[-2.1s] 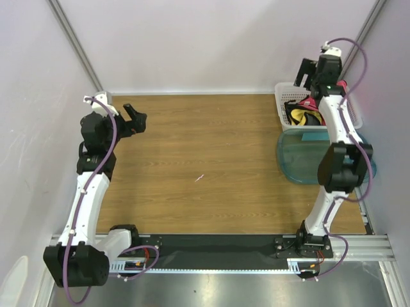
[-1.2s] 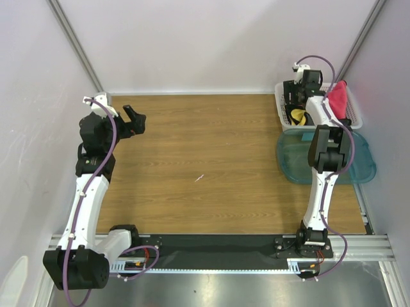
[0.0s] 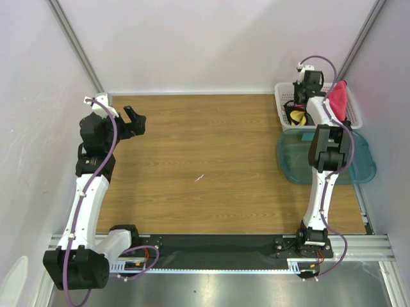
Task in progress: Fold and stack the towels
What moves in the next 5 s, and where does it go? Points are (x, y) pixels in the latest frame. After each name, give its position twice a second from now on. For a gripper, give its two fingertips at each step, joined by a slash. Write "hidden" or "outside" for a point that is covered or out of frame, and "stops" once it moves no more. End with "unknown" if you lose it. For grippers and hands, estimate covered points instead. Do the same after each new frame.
red and gray towel: (313, 109) (313, 109) (313, 109) hidden hidden hidden (316, 106) (314, 104) (306, 109) (296, 109) (293, 110)
red and gray towel: (334, 103) (334, 103) (334, 103) (334, 103) (334, 103) (332, 103) (328, 104) (319, 108) (315, 109) (312, 107) (311, 107)
yellow and gray towel: (304, 115) (304, 115) (304, 115) (304, 115) (303, 115) (301, 107) (298, 98) (295, 91) (285, 101) (274, 110) (273, 114)
robot's right gripper: (299, 99)/(299, 99) (292, 85)/(304, 83) (283, 106)/(297, 102) (283, 108)/(296, 103) (287, 110)/(292, 108) (295, 101)/(295, 101) (307, 77)/(307, 77) (315, 63)/(315, 63) (284, 102)/(284, 102) (268, 103)/(278, 101) (260, 102)/(275, 99)

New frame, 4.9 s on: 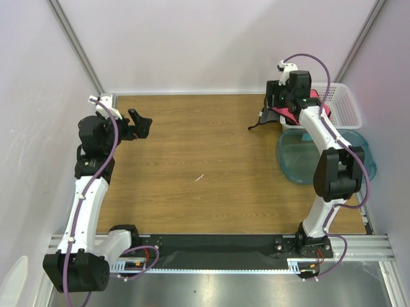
red and gray towel: (292, 111) (295, 109) (295, 109) (290, 106) (286, 100) (269, 97) (220, 128) (199, 146) (198, 151) stops
robot's right gripper: (265, 101)/(279, 99) (254, 103)/(269, 98) (269, 100)/(269, 100) (283, 81)/(283, 81) (312, 45)/(312, 45) (269, 23)/(269, 23) (209, 68)/(209, 68) (196, 131)/(196, 131) (189, 138)/(203, 130) (232, 105)/(252, 108) (251, 124)/(268, 131)

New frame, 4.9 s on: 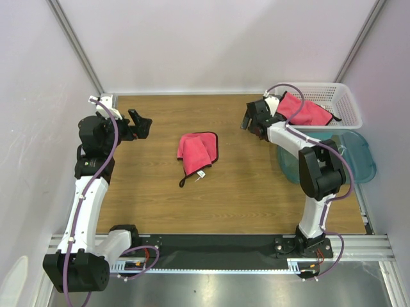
red and gray towel: (198, 152) (198, 152) (198, 152) (198, 152) (198, 152) (198, 152) (198, 152) (198, 152) (198, 152) (199, 149) (215, 146)
red and gray towel: (304, 111) (304, 111) (307, 112) (312, 114) hidden hidden hidden hidden hidden hidden hidden
yellow and gray towel: (273, 113) (273, 113) (277, 113) (296, 107) (305, 110) (308, 111) stops
robot's left gripper: (129, 120)/(150, 120) (129, 120)/(150, 120) (129, 120)/(150, 120) (129, 120)/(150, 120) (131, 120)/(152, 120) (157, 127)/(177, 129) (175, 160)/(191, 159) (180, 174)/(194, 174) (186, 176)/(186, 176) (198, 156)/(198, 156) (207, 121)/(207, 121)
robot's right gripper: (249, 125)/(267, 131) (258, 120)/(270, 125) (276, 104)/(276, 104) (319, 94)/(319, 94) (324, 87)/(334, 93) (301, 77)/(320, 84) (242, 110)/(258, 111) (241, 124)/(257, 125) (240, 128)/(256, 129) (231, 133)/(246, 135) (243, 128)/(258, 131)

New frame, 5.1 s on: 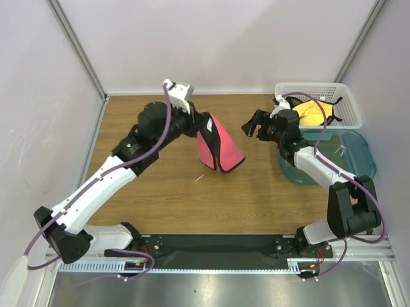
red and gray towel: (217, 145) (206, 147) (195, 162) (195, 163) (195, 163) (195, 164) (196, 163) (194, 157) (193, 150) (199, 152) (211, 163)
robot's left gripper: (206, 116)/(206, 116) (197, 122)/(197, 122) (181, 133)/(181, 133) (180, 133)/(180, 133) (177, 141)/(177, 141) (175, 146)/(175, 146) (174, 148)/(174, 148) (174, 146)/(174, 146) (165, 134)/(165, 134) (161, 137)/(161, 137) (169, 149)/(169, 149)
robot's right gripper: (242, 127)/(257, 130) (237, 131)/(252, 132) (224, 145)/(239, 143) (191, 174)/(204, 161) (189, 181)/(201, 170) (186, 183)/(195, 174) (190, 179)/(194, 175) (196, 174)/(196, 174) (211, 141)/(211, 141) (226, 136)/(226, 136) (234, 136)/(234, 136)

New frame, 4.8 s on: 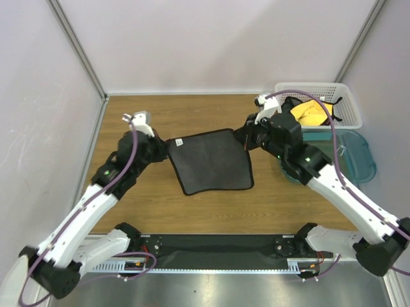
red and gray towel: (211, 162) (210, 164) (209, 159) (208, 154) (207, 151) (207, 151) (207, 151) (207, 151) (208, 151) (208, 152) (208, 157)
robot's left gripper: (167, 144)/(167, 144) (176, 143)/(176, 143) (183, 126)/(183, 126) (172, 110)/(191, 110) (175, 114)/(193, 113) (167, 159)/(181, 155) (166, 172)/(176, 167) (169, 171)/(177, 166) (170, 169)/(176, 166) (173, 170)/(173, 170) (181, 183)/(181, 183)
robot's right gripper: (235, 131)/(235, 131) (236, 138)/(236, 138) (237, 129)/(237, 129) (236, 112)/(247, 111) (228, 118)/(240, 118) (222, 151)/(233, 153) (226, 156)/(236, 158) (227, 157)/(237, 159) (224, 148)/(235, 150) (214, 137)/(224, 138) (183, 128)/(194, 127)

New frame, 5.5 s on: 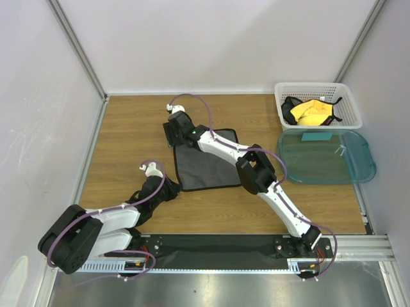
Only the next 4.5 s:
robot's left gripper: (181, 186)/(181, 186) (181, 186)/(181, 186) (181, 186)/(181, 186) (173, 180)/(173, 180) (163, 169)/(163, 169) (180, 171)/(180, 171) (198, 181)/(198, 181) (200, 180)/(200, 180) (204, 181)/(204, 181) (206, 181)/(206, 181)
robot's right gripper: (170, 141)/(181, 137) (173, 139)/(183, 137) (176, 137)/(177, 137) (172, 138)/(172, 138) (176, 118)/(176, 118) (198, 124)/(198, 124) (208, 130)/(208, 130) (211, 127)/(211, 127) (218, 132)/(218, 132) (223, 139)/(223, 139)

